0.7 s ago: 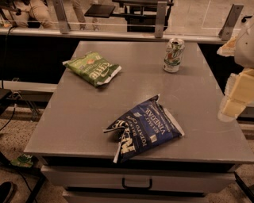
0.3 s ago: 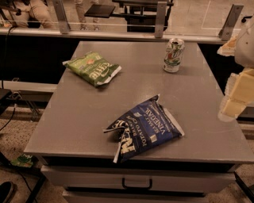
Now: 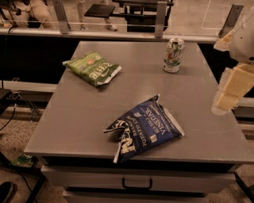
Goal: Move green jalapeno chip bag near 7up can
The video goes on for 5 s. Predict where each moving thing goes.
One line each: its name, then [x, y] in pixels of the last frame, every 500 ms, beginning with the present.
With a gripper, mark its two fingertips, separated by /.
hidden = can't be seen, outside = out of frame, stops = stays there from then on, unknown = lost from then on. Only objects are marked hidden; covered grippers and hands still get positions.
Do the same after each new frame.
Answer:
green jalapeno chip bag: [92, 69] [92, 69] [92, 69] [92, 69] [92, 69] [92, 69] [92, 69] [92, 68] [91, 66] [101, 61] [115, 58]
robot gripper: [218, 111]/[215, 47] [187, 93]/[194, 38] [158, 80]/[168, 33] [133, 72]/[142, 32] [113, 75]/[120, 39] [102, 79]/[109, 45] [95, 80]/[102, 49] [93, 80]/[98, 53] [94, 76]/[97, 62] [103, 66]/[106, 58] [118, 61]/[120, 54]

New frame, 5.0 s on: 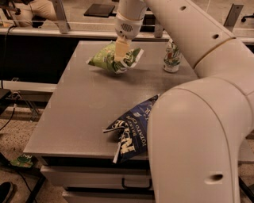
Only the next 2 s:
green jalapeno chip bag: [115, 58] [124, 56] [133, 55] [139, 54] [140, 55]
robot gripper: [118, 61]/[120, 54] [128, 59]/[130, 52] [137, 57]/[139, 51] [143, 59]/[145, 48] [140, 65]/[145, 41]

